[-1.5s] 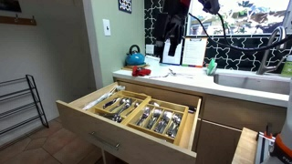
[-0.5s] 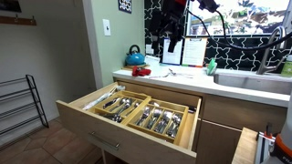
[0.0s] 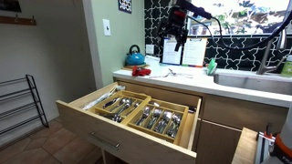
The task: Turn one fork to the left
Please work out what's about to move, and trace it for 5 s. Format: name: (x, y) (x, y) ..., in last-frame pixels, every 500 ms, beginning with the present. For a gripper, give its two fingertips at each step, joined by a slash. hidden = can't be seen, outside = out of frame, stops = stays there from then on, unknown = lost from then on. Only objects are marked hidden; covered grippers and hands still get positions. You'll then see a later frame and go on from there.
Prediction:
silver fork: (159, 76) (159, 76) (159, 76) (159, 76) (159, 76) (159, 76) (159, 76) (159, 76) (159, 76) (159, 76) (162, 71)
gripper: (176, 51)/(160, 48) (174, 56)/(159, 52) (173, 65)/(160, 62) (173, 65)/(162, 62) (169, 66)/(160, 63) (167, 71)/(160, 67) (165, 74)/(160, 70) (163, 77)/(158, 74) (161, 77)/(157, 75) (159, 78)/(158, 77) (163, 72)/(162, 72)

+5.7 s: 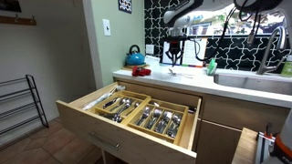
silver fork: (174, 64) (185, 65) (182, 65) (179, 67) (176, 69) (177, 71) (178, 73) (179, 75) stops
gripper: (175, 65)/(174, 65) (187, 66)/(186, 66) (182, 66)/(181, 66) (178, 69)/(178, 69) (177, 70)/(177, 70) (179, 72)/(178, 72) (180, 74)/(179, 75) (180, 76)/(179, 76) (181, 77)/(181, 77) (182, 74)/(180, 76) (178, 65)/(174, 68)

